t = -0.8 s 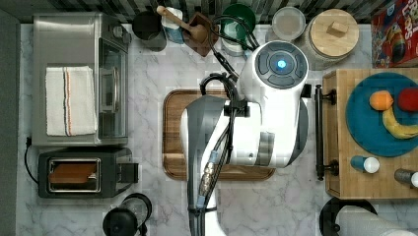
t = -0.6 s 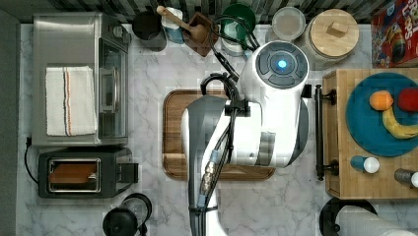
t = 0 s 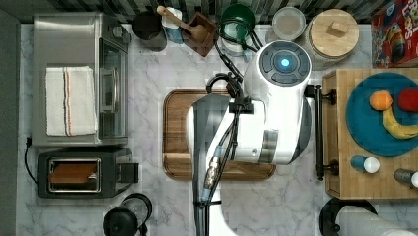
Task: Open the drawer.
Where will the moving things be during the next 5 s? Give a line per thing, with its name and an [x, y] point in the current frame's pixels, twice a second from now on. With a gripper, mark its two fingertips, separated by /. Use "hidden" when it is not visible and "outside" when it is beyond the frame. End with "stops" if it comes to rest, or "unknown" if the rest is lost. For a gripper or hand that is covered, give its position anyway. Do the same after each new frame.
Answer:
gripper: [263, 120]/[239, 96] [274, 113]/[244, 100] [291, 118]/[260, 114] [312, 116]/[280, 114] [335, 122]/[304, 121] [338, 116]/[307, 117] [335, 114]/[306, 115] [331, 113]/[303, 114] [328, 114]/[301, 116] [325, 123]/[299, 123] [322, 123]/[295, 122]

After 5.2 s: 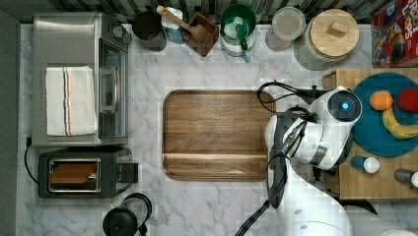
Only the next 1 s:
wooden drawer with black handle: [371, 134] [355, 134] [329, 134]
gripper: [320, 123]/[293, 121] [305, 119]/[279, 118] [277, 119]/[251, 117]

